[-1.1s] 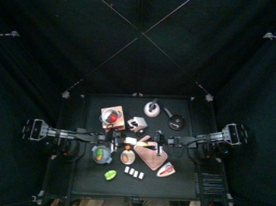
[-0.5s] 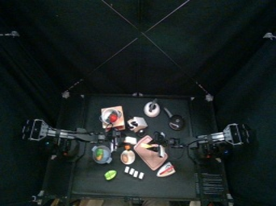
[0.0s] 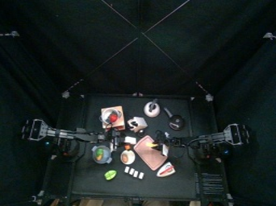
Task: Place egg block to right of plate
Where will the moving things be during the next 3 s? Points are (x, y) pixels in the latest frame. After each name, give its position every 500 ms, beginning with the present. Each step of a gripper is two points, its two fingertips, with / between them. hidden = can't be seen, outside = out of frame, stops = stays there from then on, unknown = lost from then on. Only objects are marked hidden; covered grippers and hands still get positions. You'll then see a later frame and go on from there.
yellow egg block: (151, 145) (155, 137) (158, 134) (158, 131) (157, 130) (158, 130) (160, 132)
robot's right gripper: (152, 148)/(153, 142) (156, 139)/(158, 135) (158, 136)/(161, 133) (159, 134)/(162, 132) (158, 132)/(161, 130) (158, 134)/(162, 132) (161, 134)/(164, 132)

